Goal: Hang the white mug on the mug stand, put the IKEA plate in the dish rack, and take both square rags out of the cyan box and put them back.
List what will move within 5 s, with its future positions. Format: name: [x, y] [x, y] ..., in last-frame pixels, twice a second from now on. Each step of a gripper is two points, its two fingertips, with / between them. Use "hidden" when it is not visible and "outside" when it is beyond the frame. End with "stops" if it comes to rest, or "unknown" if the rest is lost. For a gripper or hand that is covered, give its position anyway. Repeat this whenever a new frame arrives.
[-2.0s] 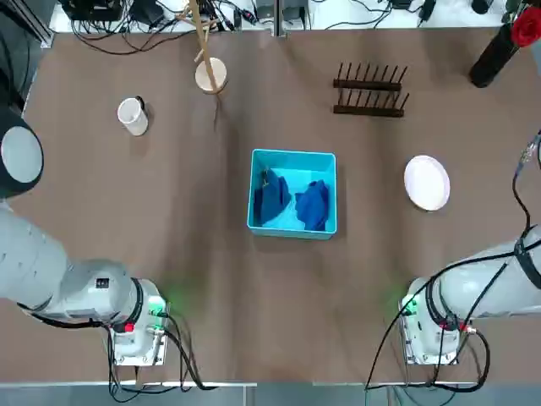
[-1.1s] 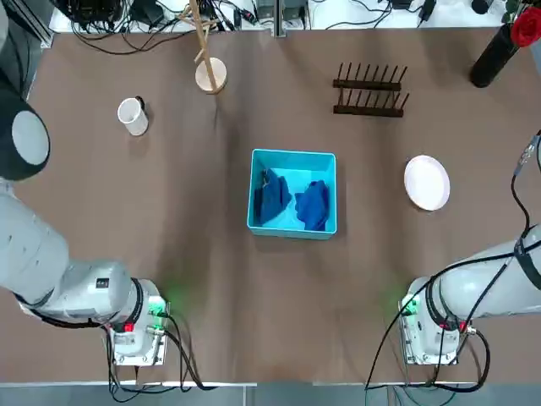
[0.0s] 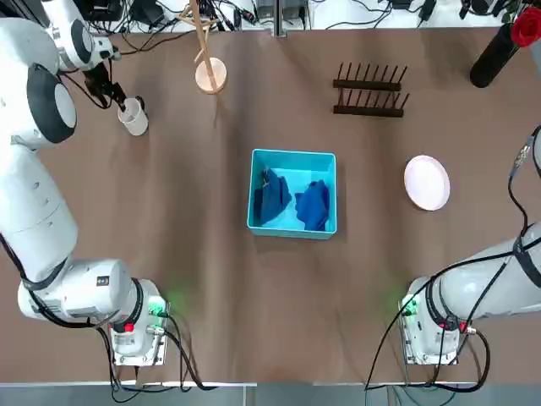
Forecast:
white mug: [133, 116] [133, 117] [133, 108] [139, 77] [155, 46] [161, 36] [168, 28] [175, 31] [182, 35] [187, 43] [187, 42]
white plate: [427, 183] [427, 183] [427, 183] [427, 183] [427, 183] [425, 184] [423, 184] [420, 180] [424, 169] [445, 129] [446, 85]
left gripper: [110, 106]/[124, 110] [116, 115]/[123, 116] [119, 107]/[124, 108] [123, 76]/[128, 77] [139, 47]/[144, 49] [146, 38]/[151, 39] [154, 31]/[158, 32] [160, 34]/[165, 36] [168, 38]/[172, 39] [164, 37]/[179, 37] [152, 24]/[172, 20]
right gripper: [462, 18]/[494, 16] [445, 68]/[475, 65] [437, 125]/[462, 122] [436, 159]/[456, 156] [434, 172]/[450, 168] [435, 173]/[445, 172] [435, 173]/[440, 174] [436, 172]/[440, 174] [443, 160]/[448, 162] [469, 116]/[473, 117] [475, 69]/[480, 71]

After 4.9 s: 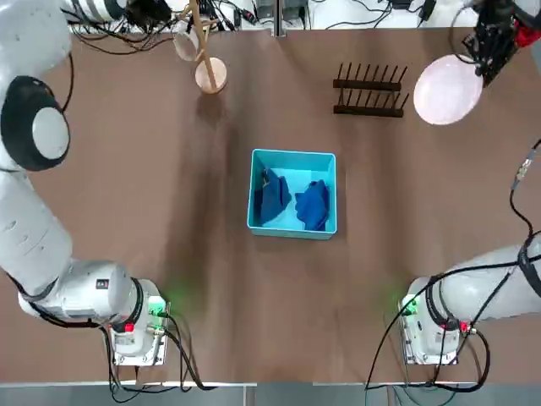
white plate: [448, 90] [439, 64] [427, 79] [427, 68] [421, 60] [417, 58] [414, 61] [411, 67] [408, 78] [407, 86] [406, 90]
dark blue rag: [271, 196] [271, 196] [271, 196] [271, 196] [271, 196] [271, 196] [272, 196] [273, 196] [270, 183] [242, 151] [205, 124]
left gripper: [152, 24]/[172, 20] outside [167, 67]/[194, 71] [210, 102]/[236, 110] [248, 148]/[271, 154] [266, 176]/[287, 181] [270, 184]/[285, 188] [276, 184]/[281, 184] [271, 166]/[276, 167] [243, 129]/[248, 130] [206, 99]/[211, 100]
right gripper: [478, 74]/[483, 76] [463, 49]/[468, 52] [440, 69]/[445, 71] [436, 56]/[441, 58] [425, 47]/[430, 49] [418, 45]/[423, 47] [414, 47]/[419, 49] [411, 52]/[416, 54] [406, 61]/[411, 63] [405, 66]/[410, 67] [404, 69]/[409, 70]

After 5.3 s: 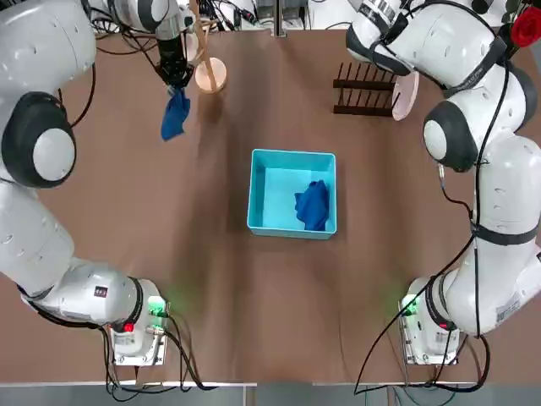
dark blue rag: [175, 114] [163, 134] [153, 152] [129, 159] [105, 159] [110, 149] [149, 132] [128, 136] [106, 140] [93, 143] [116, 137]
left gripper: [175, 89]/[180, 89] [162, 111]/[167, 111] [153, 131]/[158, 131] [132, 140]/[137, 139] [111, 141]/[116, 140] [114, 132]/[119, 130] [153, 117]/[158, 115] [132, 119]/[137, 117] [111, 122]/[117, 120] [99, 126]/[104, 125] [120, 121]/[125, 120]
right gripper: [404, 69]/[409, 70] [404, 69]/[409, 70] [404, 69]/[409, 71] [403, 70]/[410, 71] [401, 70]/[413, 72] [400, 70]/[415, 73] [399, 70]/[417, 73] [389, 71]/[410, 73] [379, 72]/[403, 73] [386, 44]/[415, 46] [388, 33]/[419, 38]

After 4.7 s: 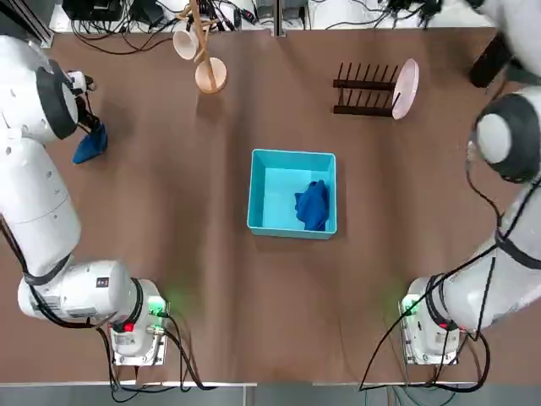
dark blue rag: [90, 144] [133, 132] [148, 127] [172, 124] [204, 131] [238, 149] [257, 165] [268, 179] [272, 185] stops
bright blue rag: [313, 205] [313, 205] [313, 205] [313, 205] [313, 205] [313, 205] [332, 188] [363, 159] [388, 153] [409, 162] [429, 170]
left gripper: [96, 129]/[101, 127] [136, 117]/[141, 115] [149, 107]/[154, 106] [172, 100]/[178, 99] [205, 105]/[210, 104] [239, 123]/[244, 123] [255, 136]/[264, 136] [258, 146]/[274, 146] outside outside outside
right gripper: [393, 25]/[424, 28] [385, 39]/[416, 44] [345, 114]/[374, 119] [317, 165]/[340, 168] [306, 186]/[322, 188] [311, 187]/[319, 188] [334, 166]/[339, 166] [369, 130]/[374, 131] [396, 124]/[401, 125] [418, 137]/[422, 138] [440, 150]/[444, 152]

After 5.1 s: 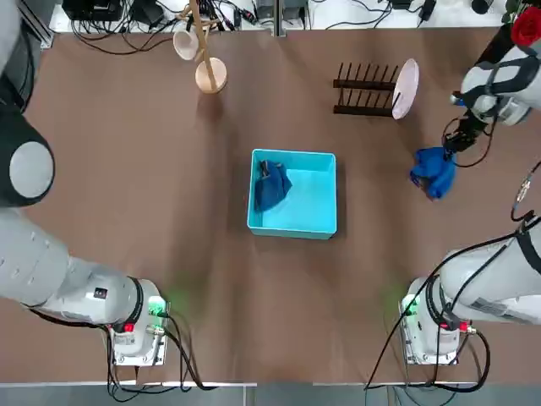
bright blue rag: [434, 172] [421, 170] [407, 167] [406, 166] [410, 130] [356, 156] [322, 175] [319, 186] [315, 196] [314, 200] [314, 200]
right gripper: [445, 152]/[448, 155] [423, 150]/[427, 152] [401, 148]/[406, 150] [406, 140]/[410, 142] [417, 96]/[422, 98] [361, 123]/[366, 125] [337, 128]/[345, 131] [361, 101]/[377, 107] [384, 73]/[409, 82] outside outside

